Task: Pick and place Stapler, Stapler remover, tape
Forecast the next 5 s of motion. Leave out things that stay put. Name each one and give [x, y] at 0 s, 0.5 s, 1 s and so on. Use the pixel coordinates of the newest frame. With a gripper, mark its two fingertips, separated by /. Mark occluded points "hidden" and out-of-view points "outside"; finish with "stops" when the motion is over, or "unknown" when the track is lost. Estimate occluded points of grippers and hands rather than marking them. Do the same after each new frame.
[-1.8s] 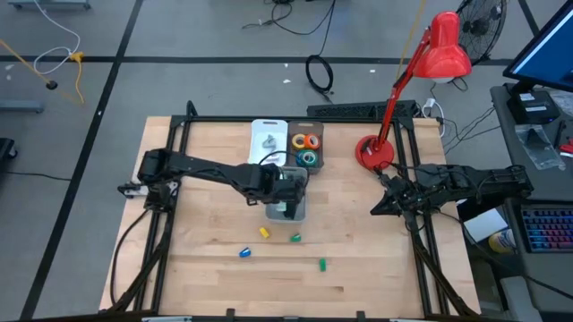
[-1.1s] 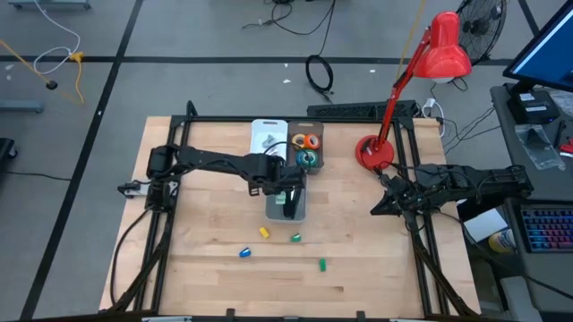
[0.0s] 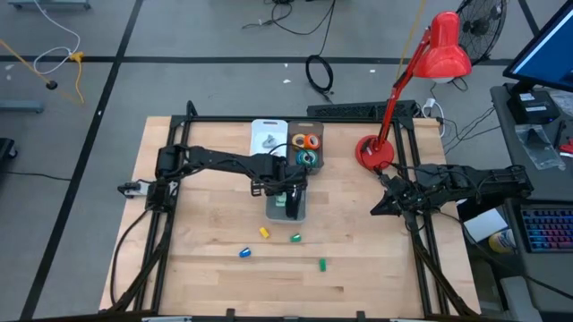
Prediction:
robot's left gripper: [278, 190]/[285, 189] [274, 190]/[290, 188] [281, 183]/[298, 182] [277, 235]/[292, 241] [247, 239]/[260, 252] [246, 248]/[255, 264] [238, 249]/[247, 264] [238, 249]/[247, 264] [244, 252]/[250, 261] [247, 253]/[249, 256] [249, 251]/[252, 254]

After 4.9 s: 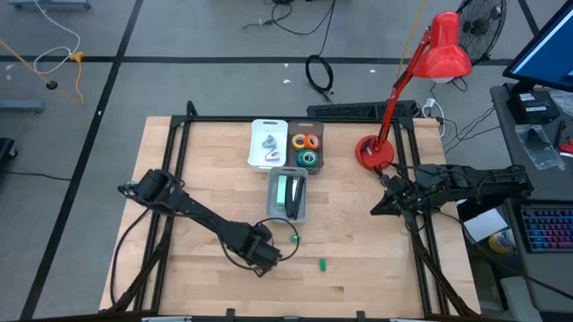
robot's left gripper: [250, 251]/[252, 254] [258, 236]/[262, 239] [288, 201]/[291, 203] [296, 199]/[299, 201] [280, 208]/[283, 211] [279, 211]/[281, 215] [279, 213]/[280, 217] [278, 210]/[282, 219] [292, 203]/[298, 208] [275, 237]/[281, 239] [264, 239]/[273, 240]

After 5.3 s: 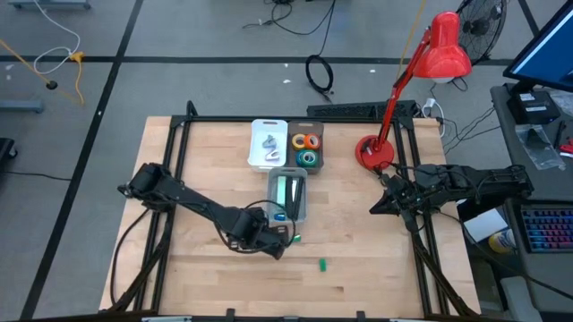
robot's left gripper: [259, 240]/[272, 239] [256, 235]/[269, 232] [254, 232]/[268, 229] [254, 231]/[268, 227] [256, 224]/[269, 229] [262, 220]/[273, 228] [260, 233]/[271, 240] [259, 236]/[271, 241] [260, 230]/[271, 237] stops

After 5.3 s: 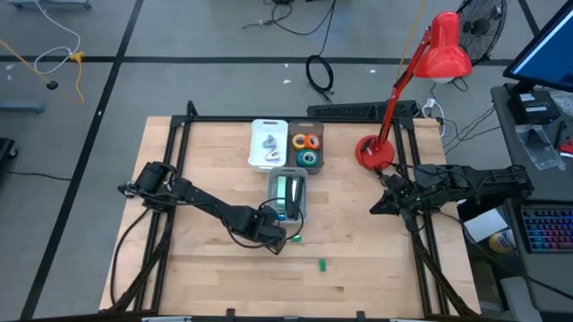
robot's left gripper: [263, 234]/[270, 239] [264, 235]/[271, 241] [263, 234]/[271, 239] [271, 201]/[279, 206] [275, 174]/[280, 182] [276, 176]/[278, 186] [278, 181]/[278, 191] [275, 183]/[275, 193] [275, 183]/[275, 193] [275, 179]/[275, 193] [307, 193]/[308, 209]

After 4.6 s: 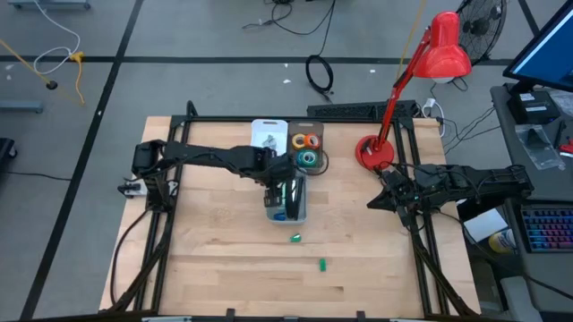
robot's left gripper: [278, 176]/[279, 191] [308, 202]/[309, 219] [305, 236]/[307, 253] [300, 237]/[303, 253] [298, 235]/[303, 250] [297, 237]/[304, 250] [300, 248]/[307, 261] [300, 241]/[307, 255] [296, 243]/[303, 256] [298, 250]/[301, 257] [301, 255]/[303, 259]

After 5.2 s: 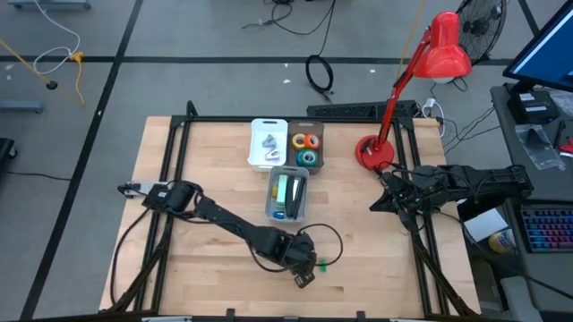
robot's left gripper: [301, 260]/[303, 263] [286, 211]/[290, 214] [280, 203]/[283, 206] [278, 207]/[279, 211] [276, 210]/[278, 216] [275, 208]/[279, 219] [273, 187]/[280, 199] [242, 173]/[248, 188] [232, 195]/[235, 209] [230, 203]/[230, 217] [220, 196]/[219, 210]
robot's right gripper: [370, 210]/[370, 210] [370, 210]/[370, 210] [370, 210]/[370, 210] [370, 210]/[370, 210] [370, 210]/[370, 210] [370, 210]/[370, 210] [365, 206]/[365, 206] [346, 227]/[346, 227] [335, 251]/[335, 251] [329, 269]/[329, 269] [332, 266]/[332, 266]

